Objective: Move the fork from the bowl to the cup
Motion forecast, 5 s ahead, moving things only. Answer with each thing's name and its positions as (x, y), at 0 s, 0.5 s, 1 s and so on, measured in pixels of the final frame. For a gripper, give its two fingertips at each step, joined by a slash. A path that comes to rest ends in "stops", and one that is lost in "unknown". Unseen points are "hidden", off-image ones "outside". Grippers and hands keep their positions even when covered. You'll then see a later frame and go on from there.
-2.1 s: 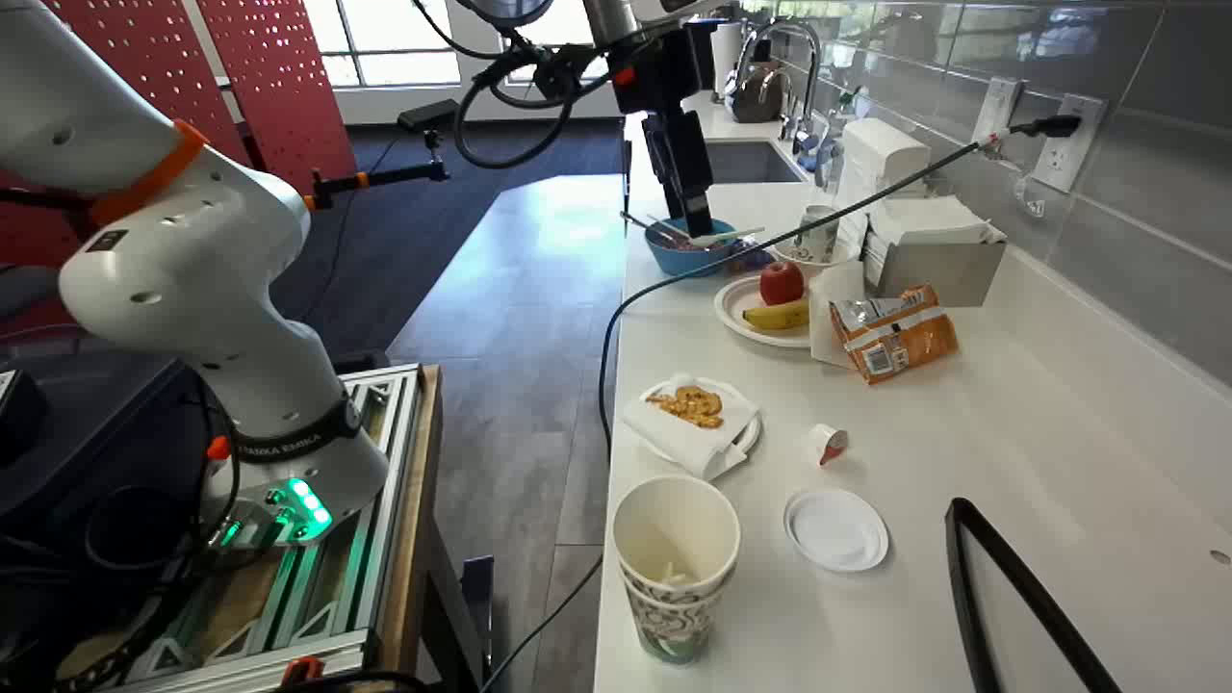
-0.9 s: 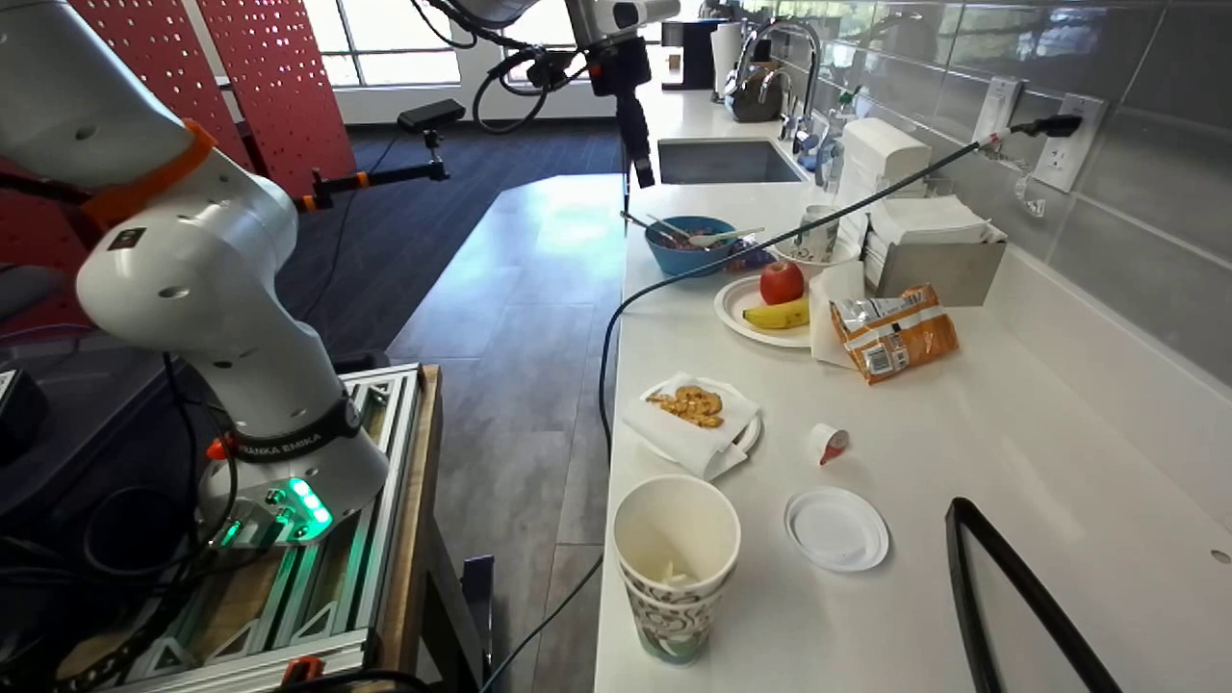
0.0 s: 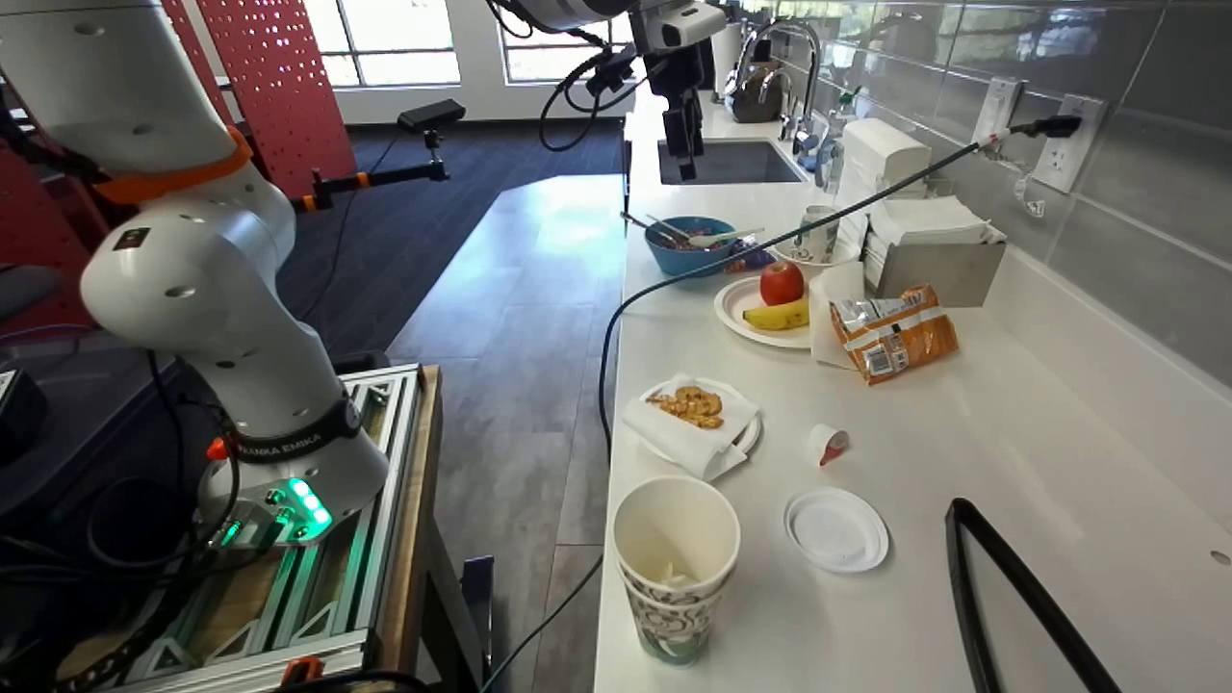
white plastic utensil: (724, 237) (724, 237) (724, 237) (723, 237) (721, 237) (717, 230) (712, 219) (693, 197) (693, 151) (705, 111) (697, 117)
gripper: (692, 178)/(699, 157) (697, 187)/(700, 166) (726, 204)/(728, 182) (738, 220)/(740, 199) (755, 235)/(756, 219) (758, 234)/(758, 233) (754, 213)/(754, 212) (731, 190)/(731, 190) (734, 143)/(734, 142) (753, 95)/(753, 93) (740, 113)/(741, 110)

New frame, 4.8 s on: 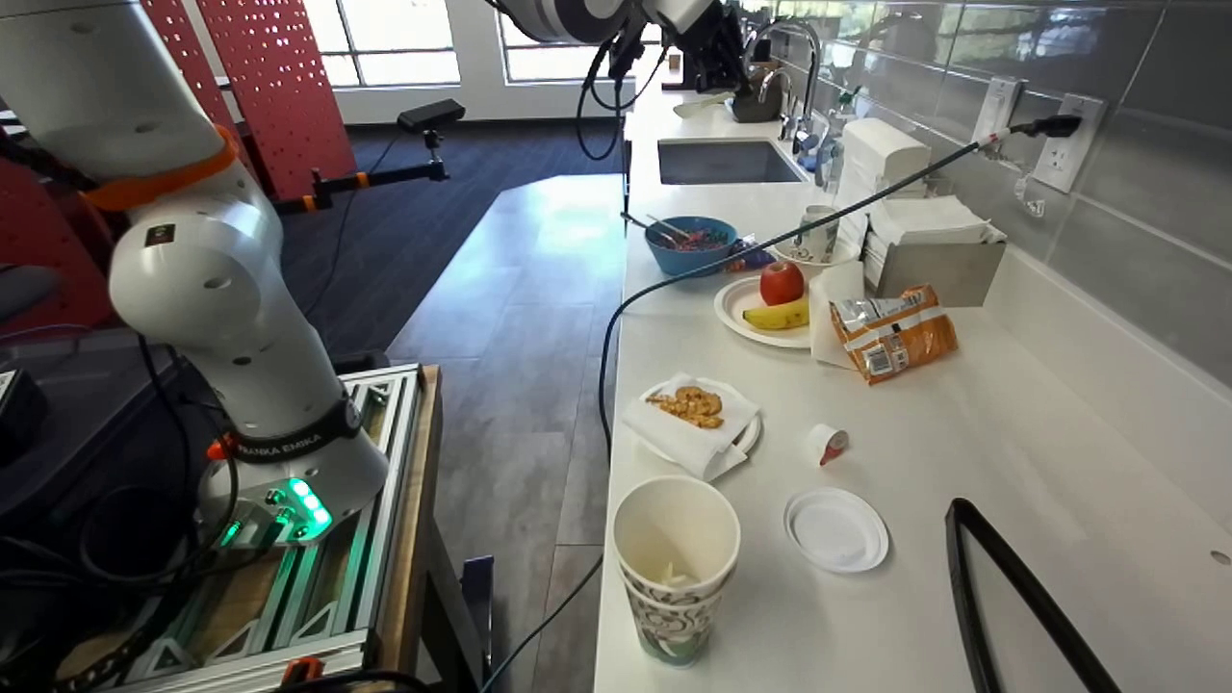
white plastic utensil: (703, 102) (688, 140) (653, 146) (653, 144) (685, 160) (709, 205) (726, 258) (737, 359) (728, 427) (712, 465) (694, 503)
gripper: (746, 96)/(747, 93) (726, 137)/(728, 133) (681, 135)/(684, 131) (678, 133)/(681, 130) (708, 119)/(713, 115) (721, 149)/(728, 143) (732, 178)/(741, 172) (755, 294)/(764, 289) (744, 377)/(753, 373) (735, 421)/(744, 417) (717, 464)/(725, 462)

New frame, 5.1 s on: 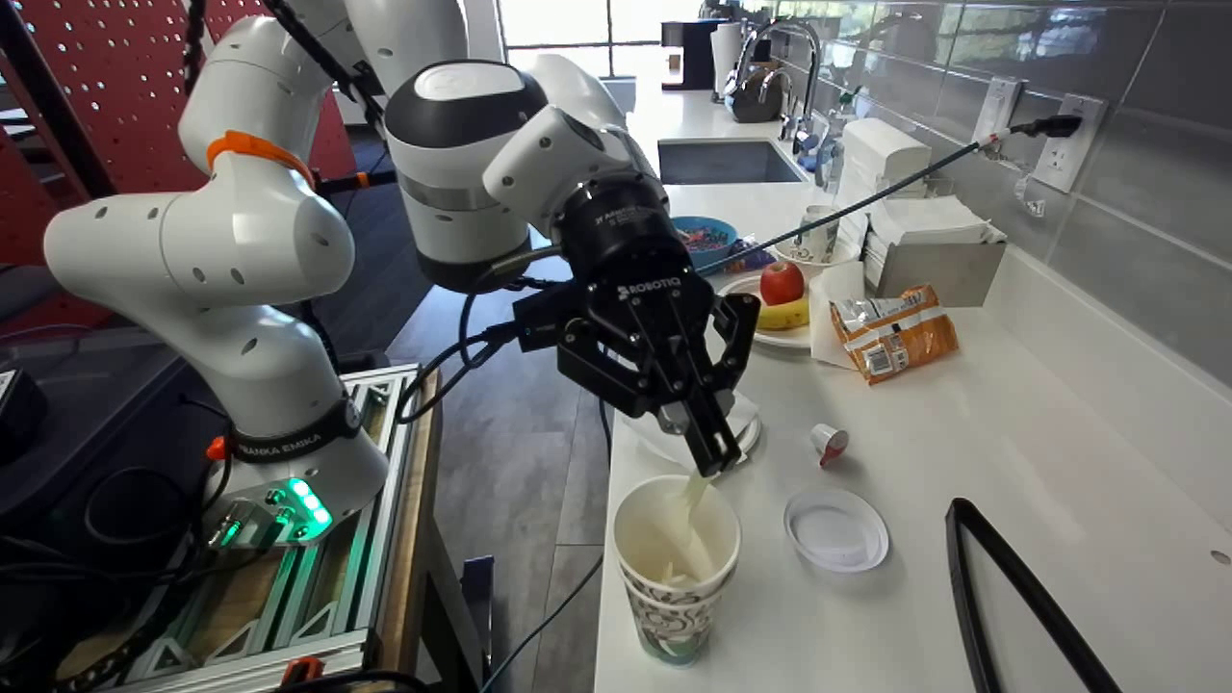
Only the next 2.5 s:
white plastic utensil: (691, 508) (686, 523) (689, 543) (694, 563) (699, 574) (700, 574)
gripper: (715, 470)/(723, 467) (715, 493)/(721, 491) (701, 521)/(708, 520) (683, 531)/(726, 518) (703, 376)/(800, 322) (627, 413)/(721, 335)

